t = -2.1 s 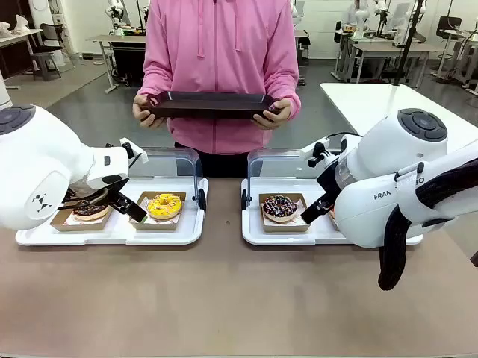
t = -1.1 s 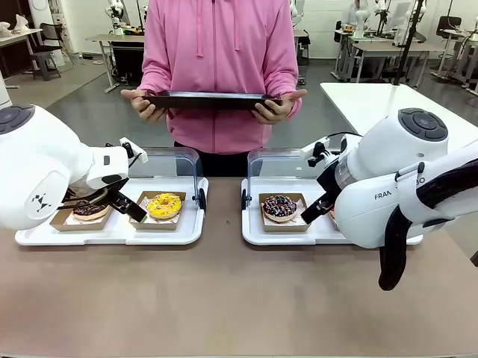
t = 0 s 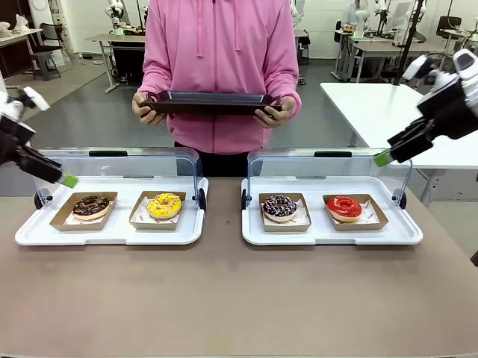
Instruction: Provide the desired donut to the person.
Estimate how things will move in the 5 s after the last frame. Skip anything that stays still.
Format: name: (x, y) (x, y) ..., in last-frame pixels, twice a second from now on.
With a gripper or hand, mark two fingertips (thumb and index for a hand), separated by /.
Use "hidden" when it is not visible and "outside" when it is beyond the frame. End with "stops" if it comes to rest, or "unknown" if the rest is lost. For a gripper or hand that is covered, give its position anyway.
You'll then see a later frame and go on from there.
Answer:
dark brown serving tray: (211, 104) (213, 103) (214, 103) (213, 102) (211, 101) (210, 99) (212, 97) (212, 94) stops
hand on the left: (144, 101)/(150, 109) (146, 100)/(152, 107) (148, 99)/(154, 107) (146, 100)/(152, 107) (148, 97)/(152, 107) (154, 93)/(153, 105) (157, 89)/(152, 99) (158, 85)/(152, 94) (158, 84)/(153, 93) stops
hand on the right: (282, 106)/(265, 109) (283, 106)/(267, 109) (285, 105)/(268, 109) (283, 105)/(267, 108) (281, 104)/(263, 107) (282, 96)/(273, 105) (281, 103)/(286, 121) (273, 127)/(279, 148) stops
robot's left gripper: (75, 184)/(60, 170) (52, 170)/(39, 157) (42, 162)/(28, 149) (39, 157)/(25, 144) stops
robot's right gripper: (391, 145)/(377, 162) (406, 137)/(393, 152) (408, 132)/(397, 147) (408, 124)/(396, 140) (407, 120)/(394, 136) (409, 122)/(396, 138) (409, 122)/(397, 138) (409, 122)/(397, 138) (399, 124)/(389, 144) (310, 179)/(316, 210) (314, 212)/(325, 242)

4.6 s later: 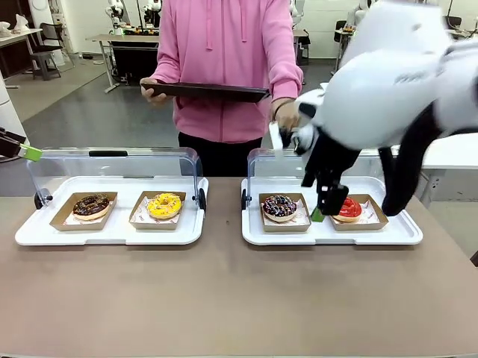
dark brown serving tray: (211, 92) (209, 93) (206, 93) (204, 93) (203, 92) (203, 92) (204, 92) (204, 92) (203, 92) (198, 93) (197, 95)
boxed dark donut with pastel sprinkles: (285, 212) (285, 212) (285, 212) (285, 212) (285, 212) (284, 212) (283, 211) (280, 210) (295, 205) (306, 163) (307, 132)
hand on the left: (158, 82)/(153, 91) (154, 82)/(150, 91) (150, 83)/(148, 92) (148, 82)/(146, 91) (147, 82)/(145, 91) (147, 81)/(145, 90) (148, 81)/(145, 90) (148, 81)/(146, 90) (147, 82)/(145, 91) (142, 82)/(138, 91) (141, 84)/(138, 93)
hand on the right: (274, 127)/(279, 148) (273, 127)/(279, 148) (272, 127)/(279, 148) (271, 127)/(279, 148) (271, 127)/(278, 148) (270, 127)/(278, 148) (271, 126)/(278, 148) (271, 126)/(278, 148) (271, 126)/(278, 148) (268, 97)/(265, 114) (264, 83)/(252, 102)
robot's right gripper: (306, 190)/(315, 221) (314, 213)/(325, 242) (302, 208)/(310, 234) (300, 206)/(308, 233) (299, 211)/(306, 235) (299, 220)/(302, 228) (298, 225)/(298, 226) (297, 227)/(297, 227) (316, 220)/(316, 221) (336, 188)/(336, 189) (339, 142)/(340, 143)

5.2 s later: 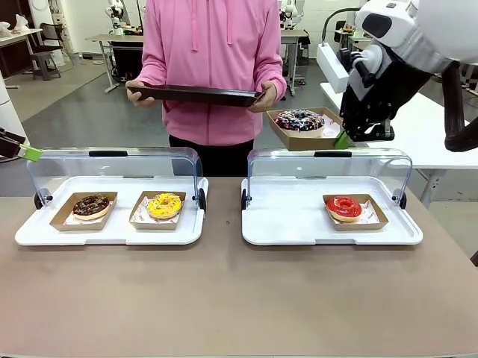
dark brown serving tray: (197, 95) (206, 105) (212, 122) (216, 132) (218, 136) (218, 137) (217, 138) (217, 138) (217, 138) (217, 138) (216, 127)
boxed dark donut with pastel sprinkles: (307, 129) (307, 130) (307, 130) (307, 130) (307, 130) (289, 130) (260, 131) (248, 128) (247, 133) (247, 133) (245, 122)
hand on the left: (143, 85)/(140, 95) (151, 94)/(150, 105) (145, 113)/(148, 125) (145, 120)/(149, 135) (144, 122)/(149, 138) (144, 124)/(148, 140) (144, 124)/(148, 141) (143, 125)/(148, 141) (143, 125)/(148, 141) (143, 125)/(148, 141) (147, 115)/(149, 130)
hand on the right: (263, 87)/(249, 108) (270, 97)/(268, 109) (285, 111)/(284, 126) (291, 118)/(289, 134) (292, 122)/(290, 137) (293, 124)/(290, 139) (294, 125)/(290, 140) (294, 126)/(290, 140) (294, 126)/(290, 140) (294, 126)/(290, 140) (288, 117)/(285, 130)
robot's right gripper: (338, 146)/(338, 147) (338, 147)/(338, 148) (339, 147)/(339, 148) (339, 147)/(339, 148) (339, 147)/(339, 148) (299, 127)/(300, 128) (264, 133)/(264, 133) (265, 131)/(265, 146) (264, 123)/(265, 145) (264, 121)/(266, 145) (267, 124)/(268, 148)

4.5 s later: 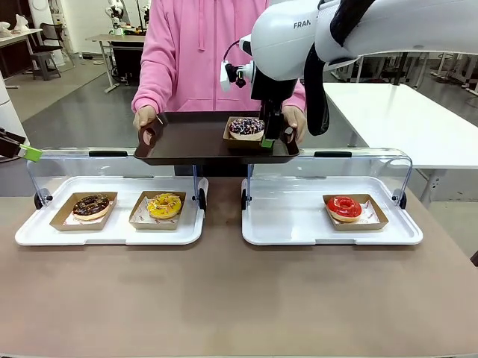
dark brown serving tray: (217, 138) (216, 127) (215, 116) (215, 110) (214, 109) (213, 108) (212, 108) (214, 109) (214, 110) (216, 109) (226, 108)
boxed dark donut with pastel sprinkles: (247, 133) (245, 122) (243, 111) (242, 106) (240, 104) (240, 103) (239, 104) (242, 105) (242, 106) (243, 105) (251, 103)
hand on the left: (143, 125)/(148, 141) (147, 115)/(149, 130) (151, 105)/(150, 120) (151, 101)/(150, 116) (151, 99)/(151, 115) (151, 98)/(150, 113) (150, 99)/(150, 114) (152, 100)/(152, 116) (154, 101)/(153, 116) (99, 124)/(81, 139) (94, 132)/(69, 146)
hand on the right: (294, 126)/(290, 140) (288, 117)/(285, 130) (283, 107)/(280, 120) (277, 102)/(276, 115) (274, 100)/(275, 115) (270, 102)/(275, 116) (271, 107)/(273, 117) (273, 110)/(276, 117) (272, 112)/(276, 118) (272, 111)/(277, 116) (282, 109)/(285, 115)
robot's right gripper: (264, 121)/(266, 145) (267, 124)/(268, 148) (266, 124)/(268, 148) (267, 124)/(268, 148) (351, 110)/(354, 132) (414, 131)/(414, 156) (421, 139)/(415, 165) (424, 122)/(414, 148) (418, 118)/(408, 144) stops

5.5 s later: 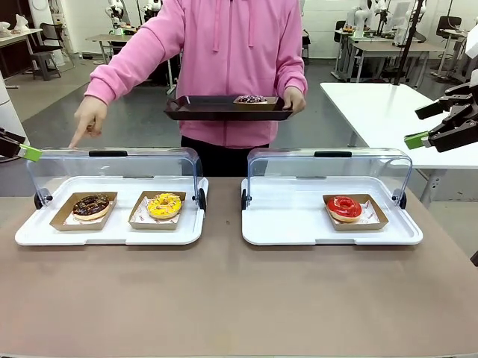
dark brown serving tray: (229, 108) (212, 107) (207, 106) stops
boxed dark donut with pastel sprinkles: (255, 103) (240, 101) (235, 100) stops
boxed chocolate donut with golden sprinkles: (85, 211) (85, 211) (85, 211) (85, 211) (85, 211) (85, 211) (85, 211) (85, 211) (85, 211) (83, 208) (73, 203)
hand on the left: (96, 133)/(70, 148) (95, 131)/(70, 148) (93, 131)/(71, 148) (88, 130)/(71, 148) (86, 130)/(71, 148) (86, 130)/(71, 148) (87, 130)/(71, 148) stops
hand on the right: (286, 107)/(288, 115) (270, 104)/(271, 115) (264, 104)/(267, 113) stops
robot's left gripper: (39, 157)/(24, 144) (39, 157)/(25, 143) (27, 188)/(35, 160) (17, 192)/(33, 162) (39, 228)/(59, 201) (48, 237)/(64, 210) (50, 232)/(63, 206) (59, 229)/(66, 212) (61, 230)/(65, 218) (63, 226)/(63, 225) (56, 220)/(56, 219)

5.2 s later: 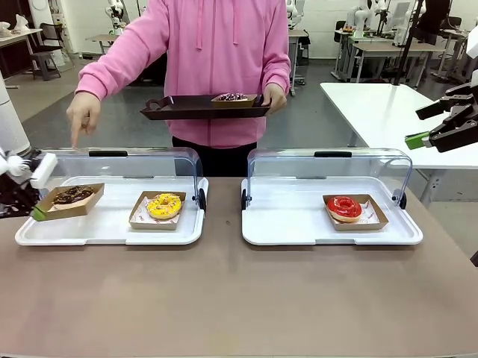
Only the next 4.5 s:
dark brown serving tray: (206, 107) (207, 109) (206, 110) (205, 110) (204, 111) (203, 115) (204, 131) (205, 140) stops
boxed dark donut with pastel sprinkles: (234, 101) (235, 102) (233, 104) (232, 105) (231, 107) (232, 111) (237, 126) (240, 135) stops
boxed chocolate donut with golden sprinkles: (69, 201) (45, 183) (30, 163) (15, 142) (13, 139) (11, 136) (11, 136) (11, 136) (15, 134) (28, 125)
hand on the left: (90, 131)/(74, 147) (114, 124)/(109, 135) (132, 114)/(131, 124) (149, 103)/(153, 113) (148, 103)/(151, 114) (145, 106)/(148, 117) (137, 120)/(141, 134) (132, 129)/(137, 144) stops
hand on the right: (264, 104)/(266, 114) (266, 106)/(267, 115) (264, 108)/(267, 116) (262, 110)/(267, 117) (263, 106)/(267, 117) (266, 106)/(268, 120) (275, 124)/(276, 136) (281, 134)/(281, 145) stops
robot's left gripper: (45, 217)/(45, 217) outside outside outside outside outside outside outside outside outside

